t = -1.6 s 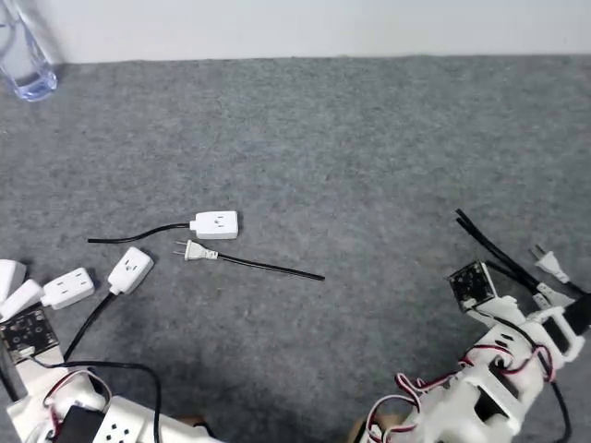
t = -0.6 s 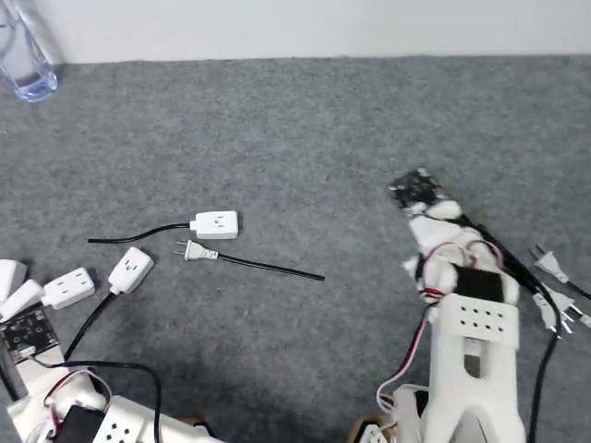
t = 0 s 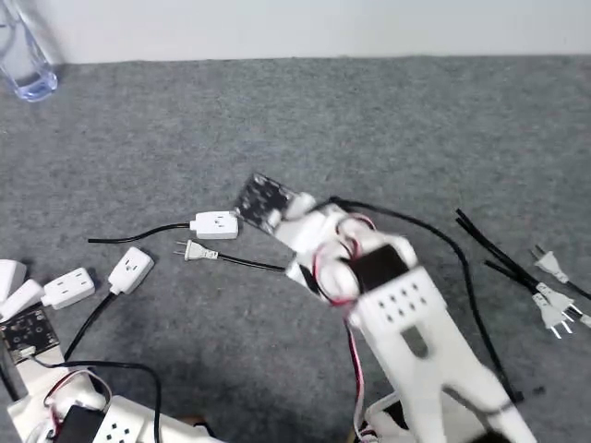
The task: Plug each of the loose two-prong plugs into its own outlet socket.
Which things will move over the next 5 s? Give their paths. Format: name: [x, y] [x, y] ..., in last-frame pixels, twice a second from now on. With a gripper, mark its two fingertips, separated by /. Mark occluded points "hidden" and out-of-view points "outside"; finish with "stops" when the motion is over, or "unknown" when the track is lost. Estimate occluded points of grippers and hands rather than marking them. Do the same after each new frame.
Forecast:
white two-prong plug with black cord: [240, 260] [240, 260] [240, 260] [240, 260] [240, 260] [245, 269] [300, 260] hidden [427, 273] [470, 281] [490, 263]
right gripper: [323, 275]/[342, 251] [259, 269]/[274, 240] [216, 265]/[229, 234] [208, 264]/[218, 236] [199, 263]/[208, 238] [206, 258]/[212, 244] [258, 241]/[264, 227] [366, 214]/[370, 200] [403, 243]/[409, 230] [440, 261]/[447, 247] [454, 248]/[460, 234]

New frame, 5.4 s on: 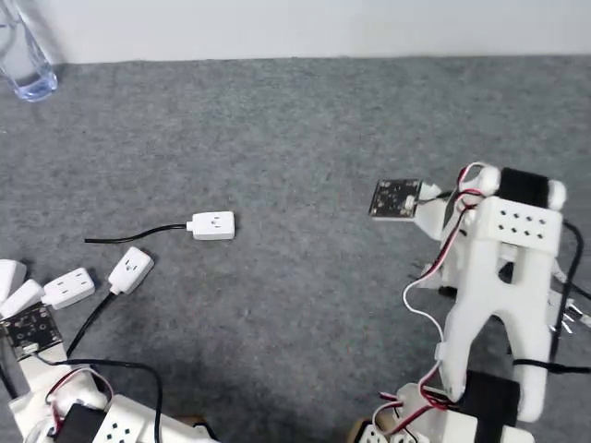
white two-prong plug with black cord: [477, 295] [430, 315] [428, 292] hidden [429, 291] stops
white outlet socket with black cord: [175, 228] [175, 228] [175, 228] [175, 228] [175, 228] [175, 228] [175, 228] [175, 228] [175, 228] [175, 228] [187, 241]
left gripper: [37, 336]/[46, 332] [37, 336]/[46, 332] [37, 336]/[46, 332] [39, 335]/[48, 331] [61, 317]/[76, 312] [42, 281]/[71, 243] [104, 244]/[124, 241] [167, 206]/[176, 240] [198, 207]/[204, 247] [206, 209]/[211, 245] [218, 226]/[221, 259]
right gripper: [440, 285]/[445, 271] [395, 314]/[397, 300] [391, 286]/[395, 270] [393, 289]/[400, 266] [358, 279]/[369, 247] [346, 300]/[365, 260] [334, 307]/[352, 271] [321, 314]/[339, 281] stops

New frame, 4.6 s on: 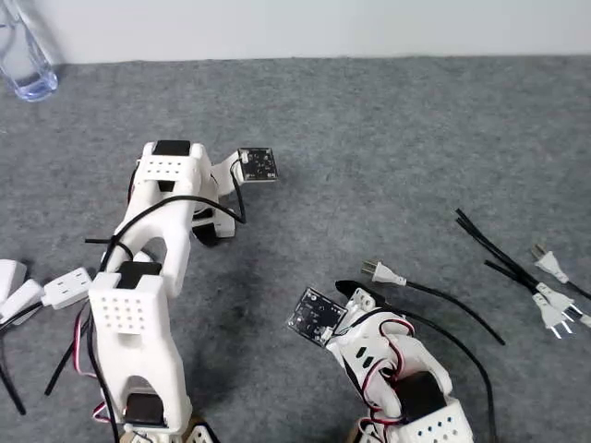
white outlet socket with black cord: [175, 228] [190, 245] [205, 261] hidden hidden [218, 304] [238, 314] stops
white outlet socket with black cord: [105, 305] [104, 314] [102, 323] stops
left gripper: [207, 209]/[211, 245] [221, 230]/[224, 262] [235, 251]/[236, 280] [199, 262]/[203, 289] [226, 297]/[232, 324] [247, 291]/[254, 322] [256, 300]/[267, 345] [264, 299]/[276, 343] [267, 298]/[282, 343] [258, 268]/[278, 309] [260, 274]/[278, 316]
right gripper: [319, 316]/[335, 283] [320, 313]/[338, 280] [322, 310]/[342, 277] [322, 310]/[342, 277] [323, 310]/[343, 277] [327, 309]/[349, 279] [329, 310]/[350, 279] [330, 310]/[351, 279] [330, 311]/[351, 280] [322, 314]/[340, 282] [352, 299]/[375, 269]

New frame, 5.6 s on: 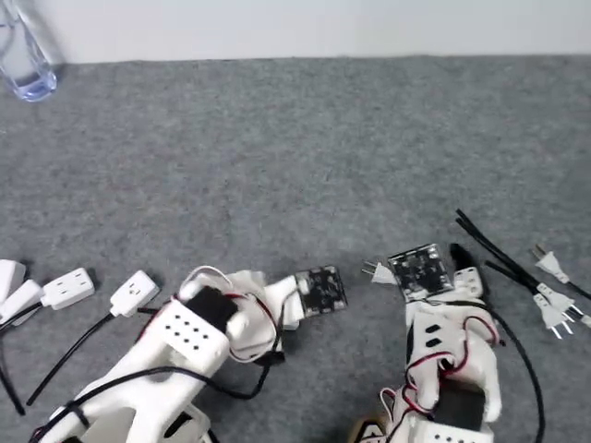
white outlet socket with black cord: [238, 314] [238, 314] [236, 314] [236, 314] [237, 310] [238, 292] [235, 287] [236, 291] [239, 297] [245, 309] [250, 321]
left gripper: [272, 309]/[283, 358] [277, 323]/[284, 372] [278, 305]/[284, 349] [276, 309]/[280, 353] [268, 288]/[273, 320] [272, 274]/[279, 301] [268, 266]/[274, 292] [269, 274]/[276, 300] [271, 280]/[277, 305] [280, 296]/[283, 320] [287, 302]/[292, 328]
right gripper: [417, 266]/[453, 244] [427, 264]/[464, 241] [403, 273]/[432, 246] [400, 276]/[427, 251] [398, 277]/[425, 253] [390, 280]/[415, 258] [384, 284]/[408, 261] stops

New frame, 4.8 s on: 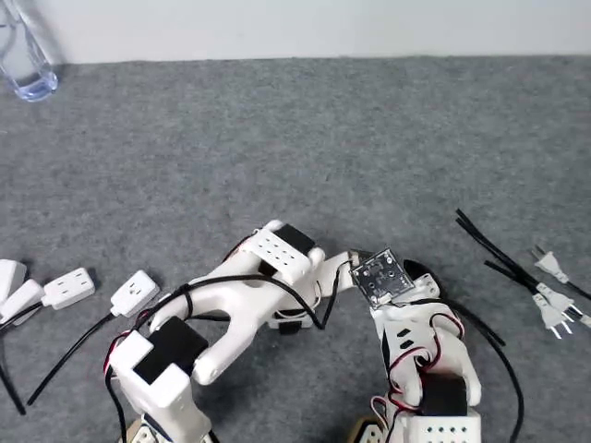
left gripper: [288, 309]/[290, 333] [284, 292]/[294, 321] [280, 275]/[298, 309] [200, 237]/[248, 250] [139, 247]/[198, 244] [132, 279]/[184, 278] stops
right gripper: [381, 283]/[404, 259] [388, 282]/[411, 262] [395, 281]/[418, 265] [400, 281]/[422, 269] [416, 280]/[426, 259] [423, 284]/[425, 249] [405, 291]/[413, 253] [392, 287]/[402, 256] [391, 286]/[400, 259] [390, 285]/[397, 263] [390, 283]/[395, 265]

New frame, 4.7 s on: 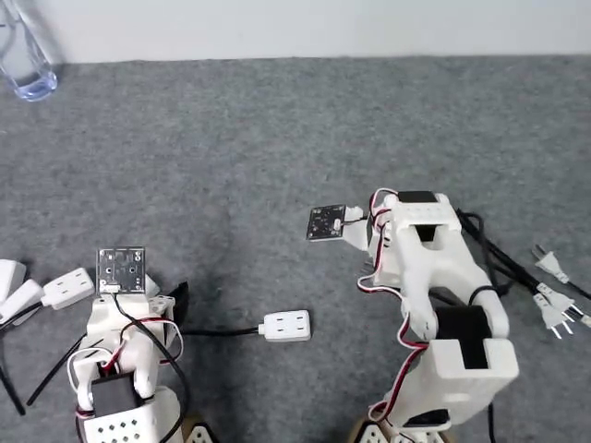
white two-prong plug with black cord: [429, 295] [429, 295] [424, 294] [409, 291] [406, 290] [406, 288] [406, 287] [406, 287] hidden hidden hidden
left gripper: [135, 282]/[186, 281] [135, 282]/[186, 281] [135, 283]/[186, 282] [136, 283]/[186, 283] [137, 283]/[187, 283] [137, 283]/[187, 283] [137, 283]/[187, 283] [137, 283]/[187, 283] [154, 274]/[208, 282] [219, 258]/[272, 271] [261, 268]/[315, 291]
right gripper: [390, 284]/[396, 264] [390, 283]/[395, 266] [384, 281]/[389, 267] [370, 281]/[374, 267] [368, 280]/[371, 265] [368, 278]/[371, 263] [368, 276]/[371, 262] [368, 275]/[371, 260] [353, 272]/[357, 258] [345, 297]/[352, 284] [333, 296]/[341, 283]

